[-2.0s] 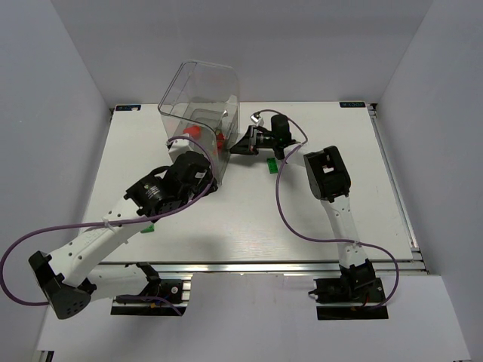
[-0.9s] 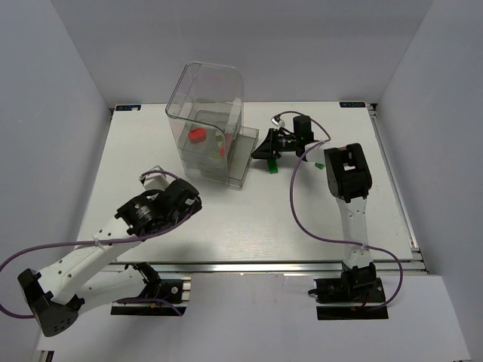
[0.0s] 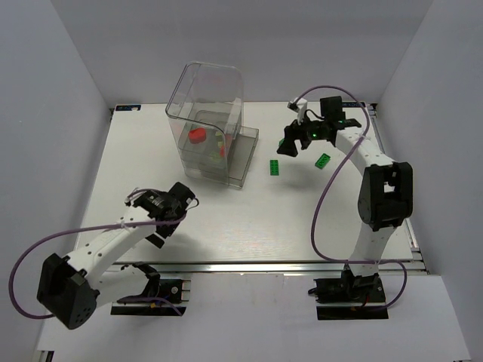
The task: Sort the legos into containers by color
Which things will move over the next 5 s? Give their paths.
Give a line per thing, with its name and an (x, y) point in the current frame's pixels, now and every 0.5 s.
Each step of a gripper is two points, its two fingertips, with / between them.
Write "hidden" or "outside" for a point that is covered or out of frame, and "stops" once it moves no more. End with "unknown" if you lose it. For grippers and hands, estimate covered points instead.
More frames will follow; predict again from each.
green lego brick: hidden (148, 227) (148, 227) (148, 227) (170, 183) (217, 151) (268, 112) hidden hidden hidden hidden
robot's left gripper: (160, 238)/(175, 218) (149, 229)/(159, 208) (146, 231)/(153, 213) (148, 231)/(151, 223) (170, 193)/(175, 185) (211, 158)/(218, 155) (281, 129)/(291, 130) (254, 134)/(264, 137) (242, 147)/(250, 151) (234, 151)/(244, 155) (243, 154)/(243, 154)
robot's right gripper: (277, 152)/(287, 140) (290, 149)/(299, 138) (296, 146)/(304, 135) (301, 146)/(309, 136) (305, 142)/(305, 142) (306, 134)/(306, 134) (311, 133)/(316, 130) (318, 133)/(323, 131) (317, 138)/(323, 136) (314, 141)/(323, 136) (311, 147)/(325, 138)

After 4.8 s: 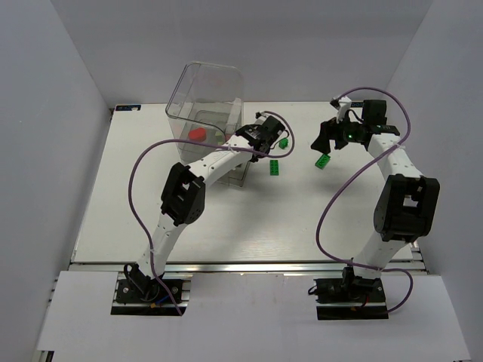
small green lego brick: (284, 143) (284, 143) hidden (281, 146) (276, 145) (253, 136) (244, 140) hidden (240, 143) stops
robot's left gripper: (236, 152)/(242, 155) (246, 149)/(255, 150) (240, 162)/(254, 162) (237, 165)/(251, 164) (237, 166)/(252, 165) (237, 162)/(251, 160) (239, 163)/(251, 162) (263, 168)/(268, 167) (270, 173)/(286, 174) (262, 174)/(278, 176) (267, 170)/(280, 171)
robot's right gripper: (312, 146)/(325, 138) (296, 138)/(308, 129) (277, 148)/(289, 138) (279, 147)/(286, 141) (276, 148)/(280, 144) (252, 134)/(256, 130) (242, 143)/(248, 137) (284, 121)/(287, 120) (312, 145)/(323, 145) (315, 143)/(325, 143) (318, 146)/(327, 146)

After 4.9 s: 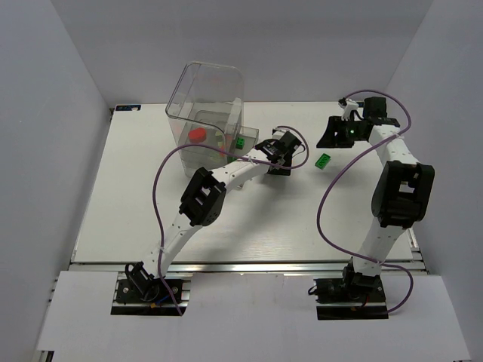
rectangular green lego brick: (323, 161) (323, 161) (323, 161) (323, 161) (323, 161) (323, 161) (323, 161) (323, 161) (314, 158) (270, 137) (248, 129)
robot's left gripper: (266, 170)/(282, 172) (269, 168)/(277, 169) (267, 159)/(275, 161) (248, 145)/(256, 146) (235, 145)/(247, 147) (245, 148)/(245, 148) (246, 150)/(264, 152) (233, 154)/(251, 154) (223, 158)/(242, 157) (214, 159)/(233, 156) (207, 162)/(226, 157)
robot's right gripper: (317, 146)/(327, 146) (318, 147)/(327, 147) (316, 149)/(325, 149) (316, 153)/(325, 153) (315, 156)/(325, 156) (320, 157)/(330, 157) (317, 158)/(336, 162) (311, 162)/(330, 167) (318, 162)/(325, 164) (268, 142)/(274, 142) (244, 129)/(250, 130)

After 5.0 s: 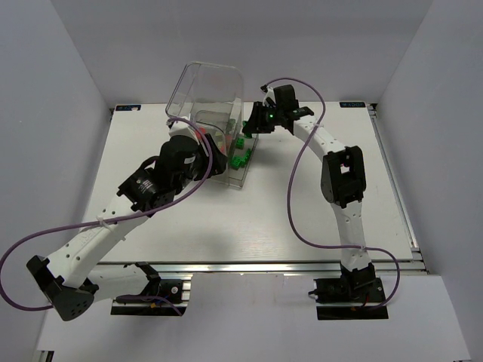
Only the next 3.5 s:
clear plastic drawer: (232, 155) (232, 155) (232, 155) (232, 155) (226, 154) (218, 152) stops
rectangular green lego brick: (247, 129) (246, 147) (245, 150) (245, 150) (240, 150) hidden hidden hidden
robot's left gripper: (207, 162)/(226, 158) (209, 163)/(228, 159) (207, 169)/(209, 168) (173, 186)/(189, 176) (177, 191)/(194, 180) (179, 191)/(196, 180) (189, 184)/(196, 179) (206, 184)/(230, 179)
robot's right gripper: (243, 131)/(249, 132) (239, 133)/(249, 134) (256, 139)/(256, 139) (263, 152)/(263, 152) (247, 151)/(247, 151) (236, 151)/(240, 152) (244, 155)/(252, 155) (271, 143)/(287, 135)

